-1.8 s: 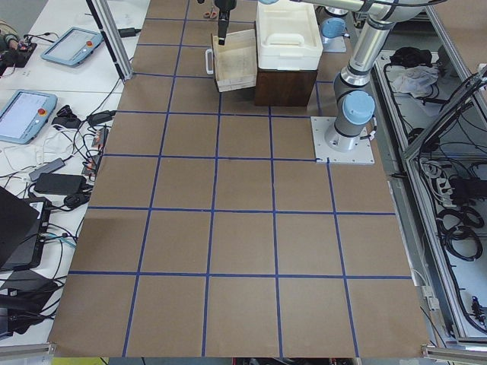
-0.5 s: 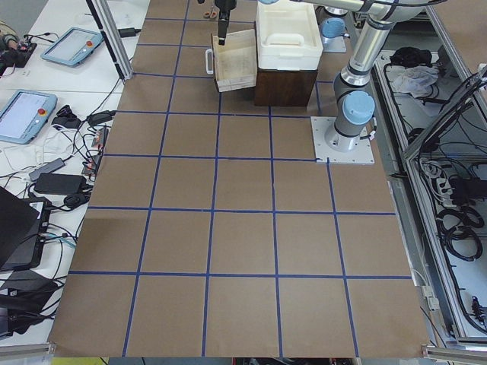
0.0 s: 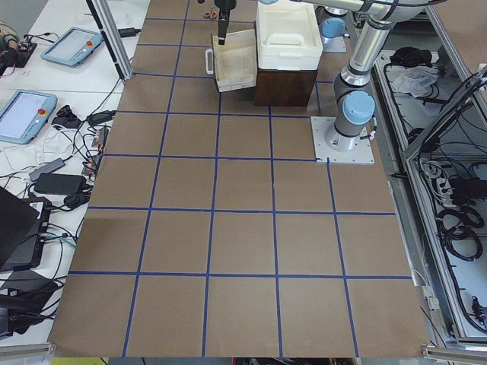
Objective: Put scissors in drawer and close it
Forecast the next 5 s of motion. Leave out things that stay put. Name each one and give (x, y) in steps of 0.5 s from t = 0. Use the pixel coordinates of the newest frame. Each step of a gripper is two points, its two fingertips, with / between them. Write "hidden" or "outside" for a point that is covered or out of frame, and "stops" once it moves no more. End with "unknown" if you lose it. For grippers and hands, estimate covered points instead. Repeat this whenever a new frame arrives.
robot's right gripper: outside outside outside outside outside outside outside outside (218, 4)/(204, 2) (218, 8)/(205, 7) (218, 10)/(205, 8)

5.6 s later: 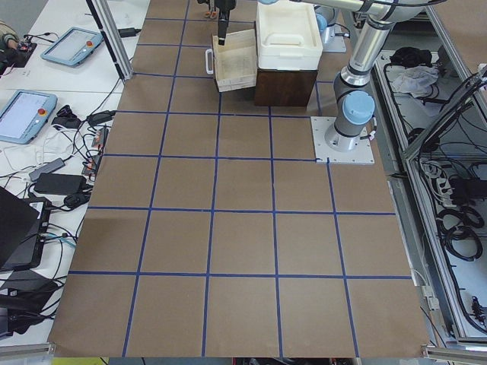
orange-handled scissors: (211, 13) hidden hidden hidden hidden hidden (233, 41) (234, 48) (235, 56) (236, 60) (235, 62)
robot's right gripper: (215, 10)/(210, 10) (214, 7)/(210, 7) outside outside (214, 9)/(208, 10) (224, 26)/(218, 26) (234, 37)/(228, 38) (239, 48)/(233, 49) (239, 55)/(233, 56) (239, 57)/(233, 59) (241, 56)/(229, 58)

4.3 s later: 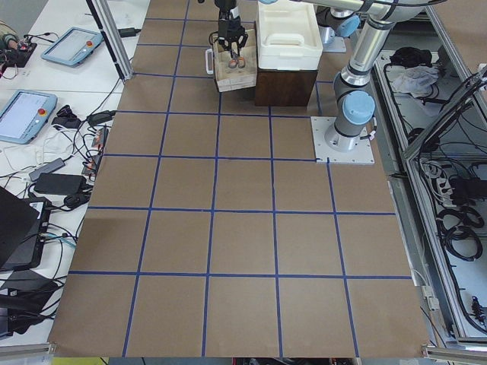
robot's left gripper: (221, 45)/(223, 29) (221, 45)/(223, 29) (221, 46)/(223, 30) (221, 47)/(223, 31) (213, 48)/(215, 33) (204, 53)/(205, 39) (195, 60)/(196, 47) (195, 72)/(195, 59) (199, 79)/(198, 68) (203, 84)/(202, 74) (209, 84)/(207, 74)
robot's right gripper: (239, 56)/(233, 58) (239, 58)/(232, 59) (243, 50)/(224, 50) (232, 25)/(218, 17) (220, 2)/outside outside outside outside stops

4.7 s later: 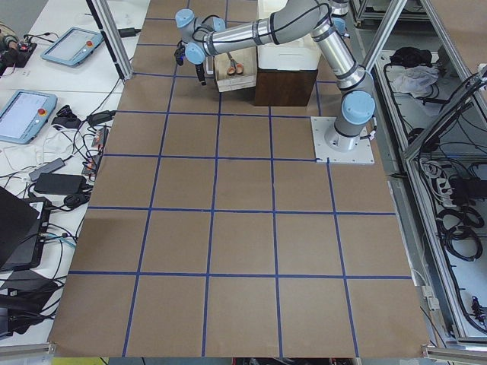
orange-handled scissors: (234, 65) (236, 65) (237, 64) (238, 63) (242, 62) (245, 61) hidden hidden hidden hidden hidden
wooden drawer with white handle: (234, 60) (236, 60) (237, 60) (238, 59) (242, 59) (246, 59) (259, 58) (266, 58) (269, 58) (273, 58) (274, 58)
robot's left gripper: (205, 85)/(204, 75) (209, 83)/(208, 73) (211, 79)/(209, 68) (212, 76)/(210, 65) (212, 71)/(211, 60) (218, 69)/(217, 58) (229, 69)/(229, 59) (240, 69)/(239, 59) (245, 68)/(244, 57) (239, 65)/(238, 54) (223, 53)/(225, 41)

